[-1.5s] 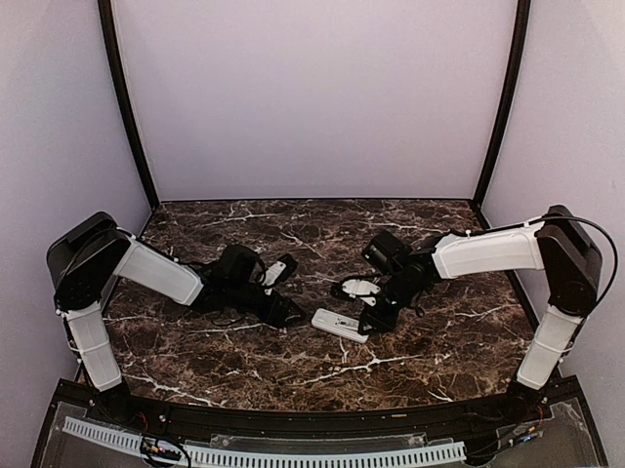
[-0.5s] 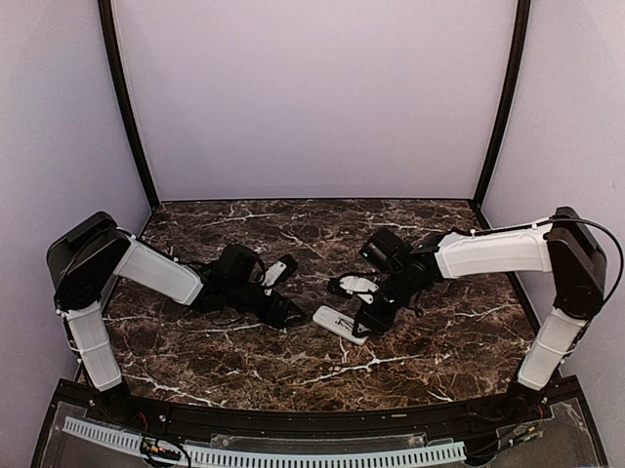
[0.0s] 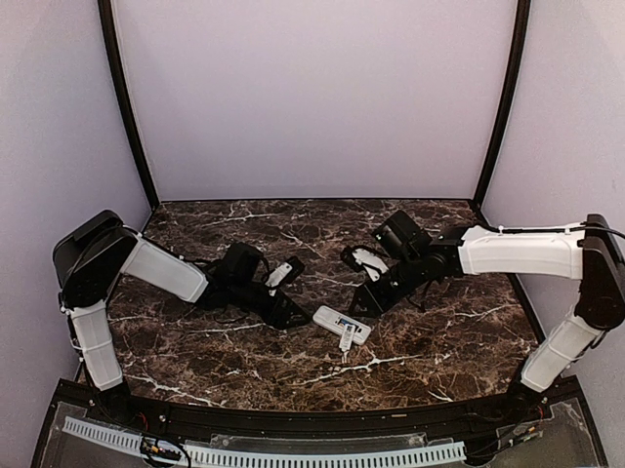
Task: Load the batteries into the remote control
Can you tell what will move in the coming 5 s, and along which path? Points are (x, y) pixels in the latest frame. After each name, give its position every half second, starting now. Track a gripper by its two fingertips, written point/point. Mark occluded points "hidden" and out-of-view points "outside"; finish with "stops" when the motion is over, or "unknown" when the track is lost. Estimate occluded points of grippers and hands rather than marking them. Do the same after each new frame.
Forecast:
small white battery cover: (347, 337) (347, 337) (347, 336) (346, 335) (345, 331) (340, 317) (336, 306) (334, 304) (333, 302) (334, 286) (333, 241)
robot's left gripper: (297, 309)/(308, 319) (309, 317)/(317, 330) (326, 339)/(330, 350) (335, 344)/(337, 353) (336, 345)/(339, 352) (322, 345)/(325, 356) (318, 293)/(320, 312) (324, 294)/(324, 307) (329, 298)/(329, 304) (332, 290)/(333, 291) (322, 228)/(323, 229)
robot's right gripper: (351, 312)/(361, 306) (353, 343)/(361, 343) (347, 347)/(357, 348) (342, 343)/(351, 343) (339, 339)/(341, 339) (341, 332)/(342, 332) (339, 313)/(339, 313) (336, 315)/(336, 315) (334, 315)/(334, 314) (333, 306)/(334, 291) (337, 243)/(347, 231)

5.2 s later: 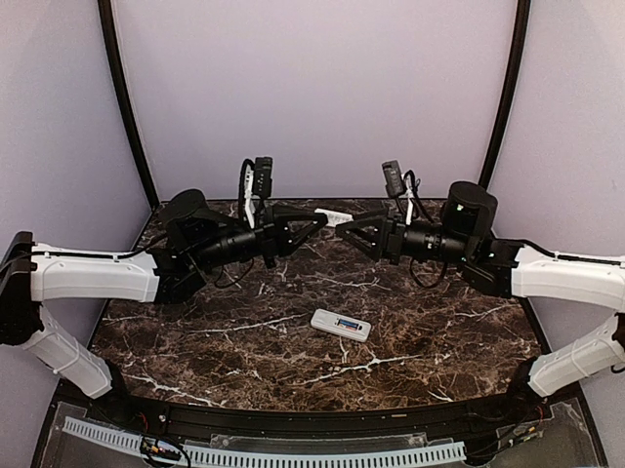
small white battery cover: (334, 217) (334, 216) (333, 220) (350, 228) (373, 284) (379, 306) (377, 312) (368, 317) (357, 322) (352, 324) (351, 328)
robot's left gripper: (325, 218)/(325, 218) (325, 217)/(326, 217) (327, 220)/(327, 220) (305, 220)/(320, 252) (311, 297)/(313, 333) (321, 306)/(317, 338) (324, 320)/(324, 339) (320, 332)/(327, 352) (316, 334)/(323, 355) stops
robot's right gripper: (337, 230)/(342, 223) (339, 224)/(339, 220) (338, 224)/(338, 224) (344, 224)/(344, 223) (376, 284)/(377, 284) (381, 307)/(382, 307) (380, 308)/(380, 309) (369, 309)/(369, 310) (359, 322)/(359, 322) (354, 323)/(354, 323) (354, 328)/(355, 329)

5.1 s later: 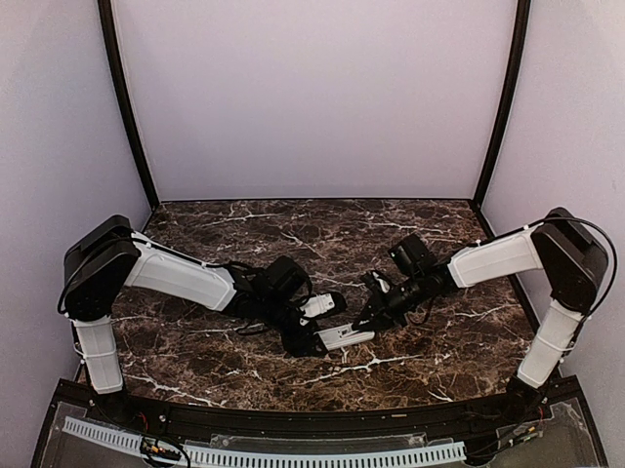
robot's left gripper: (317, 336)/(324, 355) (318, 337)/(324, 356) (317, 337)/(324, 356) (317, 337)/(324, 356) (317, 338)/(324, 356) (320, 335)/(327, 357) (320, 334)/(328, 355) (335, 324)/(342, 342) (337, 328)/(343, 341) stops

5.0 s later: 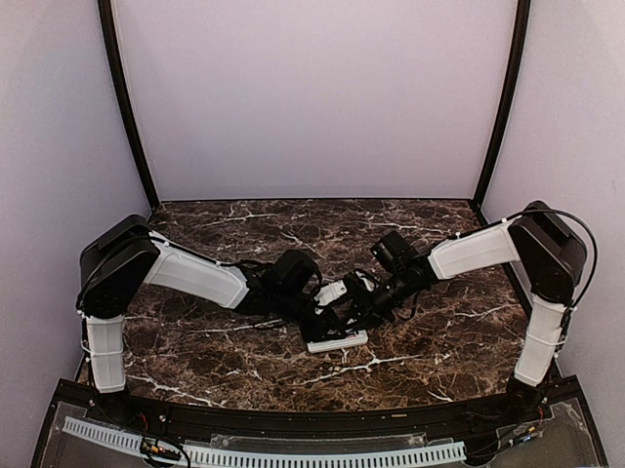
robot's right gripper: (342, 328)/(346, 329) (346, 328)/(352, 329) (348, 328)/(355, 330) (351, 331)/(351, 331) (346, 325)/(346, 325) (345, 326)/(345, 326) (344, 326)/(347, 327) (347, 325)/(350, 327) (353, 310)/(361, 312) (359, 304)/(361, 296) (356, 313)/(362, 314)

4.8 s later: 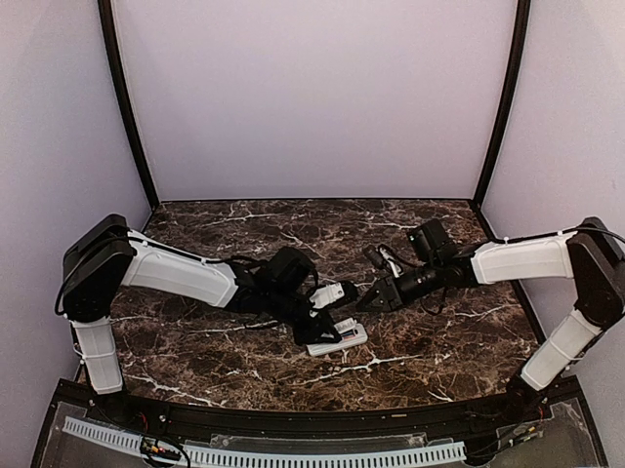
robot's left gripper: (337, 333)/(339, 340) (337, 334)/(340, 341) (337, 335)/(339, 342) (313, 332)/(320, 356) (307, 337)/(315, 360) (311, 342)/(317, 360) (313, 342)/(321, 364) stops
robot's right gripper: (358, 308)/(363, 307) (350, 320)/(355, 322) (349, 325)/(350, 326) (350, 327)/(351, 327) (350, 327)/(352, 328) (349, 322)/(350, 323) (351, 323)/(352, 324) (352, 326)/(353, 327) stops

